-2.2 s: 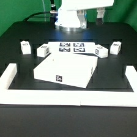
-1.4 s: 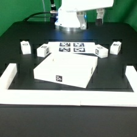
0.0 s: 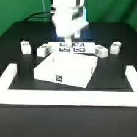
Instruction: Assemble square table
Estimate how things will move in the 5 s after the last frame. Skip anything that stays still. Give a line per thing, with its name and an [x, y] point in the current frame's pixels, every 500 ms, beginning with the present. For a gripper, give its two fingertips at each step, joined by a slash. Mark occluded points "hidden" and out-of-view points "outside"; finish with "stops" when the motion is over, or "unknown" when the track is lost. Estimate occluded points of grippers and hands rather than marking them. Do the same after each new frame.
white square tabletop: [67, 69] [67, 69] [65, 68] [65, 68] [77, 70] [96, 74] [101, 76] [103, 78] [104, 78] stops
gripper: [70, 48]/[76, 43] [75, 64]/[81, 59] [76, 62]/[78, 60] [77, 62]/[78, 61] [88, 64]/[88, 64] [98, 66]/[98, 65] [105, 69]/[104, 68] [104, 70]/[104, 69] [106, 73]/[103, 66] [106, 74]/[103, 66] [106, 58]/[106, 52]

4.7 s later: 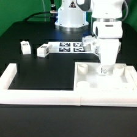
white tagged table leg: [116, 48] [116, 48] [116, 48] [116, 48] [116, 48] [116, 48] [116, 48] [116, 48] [116, 48] [116, 48] [115, 44]
gripper: [105, 73]/[102, 66] [111, 50]/[114, 45] [112, 47]/[123, 43] [112, 44]/[129, 42] [110, 40]/[128, 41] [109, 40]/[127, 40] [109, 41]/[127, 42] [108, 43]/[125, 46] [110, 46]/[126, 49] [112, 47]/[122, 49] [114, 48]/[121, 49]

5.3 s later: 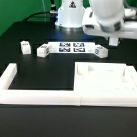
white tagged table leg: [114, 40] [115, 31] [116, 29] [119, 35] [121, 42] [123, 46] [125, 50] [126, 55] [128, 62] [129, 69] [129, 74]
gripper: [112, 41]/[119, 42] [111, 32]/[120, 32] [111, 27]/[121, 26] [115, 35]/[125, 34] [128, 37]/outside [121, 42]/[132, 42] [119, 47]/[131, 46] [132, 62]/outside [129, 65]/outside [124, 66]/[135, 65] [124, 71]/[135, 71]

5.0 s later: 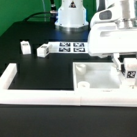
gripper: [124, 71]/[135, 71] [124, 72]/[135, 72] [117, 73]/outside [115, 66]/outside [117, 70]/outside [118, 70]/outside [124, 70]/[136, 70] [123, 69]/[134, 71] [128, 69]/[133, 74] [122, 68]/outside [119, 69]/outside

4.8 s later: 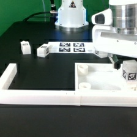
gripper: [119, 69]/outside [123, 71]/outside [127, 71]/outside [127, 71]/[136, 75] [125, 71]/outside [115, 73]/outside [123, 74]/outside [126, 73]/outside [125, 73]/[134, 76] [126, 72]/[133, 77] [121, 72]/outside

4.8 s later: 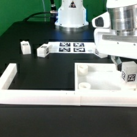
gripper: [123, 71]/outside [118, 73]/outside [121, 75]/outside [126, 74]/outside [129, 72]/[133, 77] [124, 70]/outside [119, 72]/outside [119, 76]/outside [124, 75]/[136, 76] [127, 74]/[135, 78] [130, 74]/[132, 79]

